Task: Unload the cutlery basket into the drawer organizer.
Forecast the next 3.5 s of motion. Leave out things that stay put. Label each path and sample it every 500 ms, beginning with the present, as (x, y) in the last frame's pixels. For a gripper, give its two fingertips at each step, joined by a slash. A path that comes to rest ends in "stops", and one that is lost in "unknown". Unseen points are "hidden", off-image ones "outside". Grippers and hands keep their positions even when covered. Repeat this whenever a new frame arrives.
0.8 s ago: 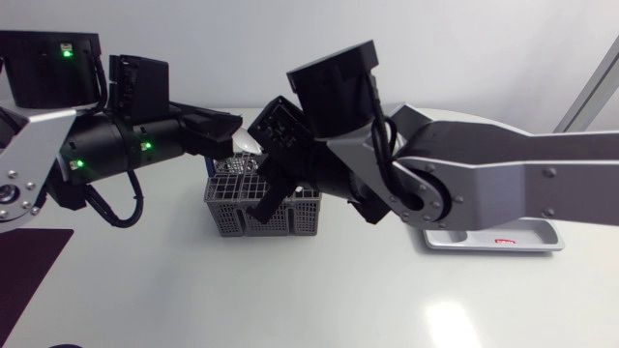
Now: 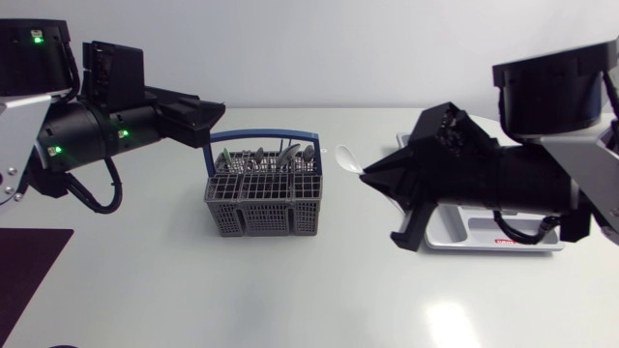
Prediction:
white plastic spoon: (369, 180) (434, 204) (478, 222) (489, 230) (501, 238) (506, 240) stops
robot's left gripper: (203, 108)/(229, 117) (228, 129)/(252, 141) (245, 145)/(269, 159) (254, 150)/(277, 165) (255, 150)/(277, 165) (259, 147)/(282, 164) (256, 163)/(279, 183) (265, 166)/(288, 188)
robot's right gripper: (361, 181)/(364, 175) (435, 196)/(437, 190) (472, 232)/(473, 228) (499, 228)/(499, 224) (496, 240)/(496, 234) (486, 223)/(494, 183) (414, 218)/(428, 176) (395, 230)/(410, 189)

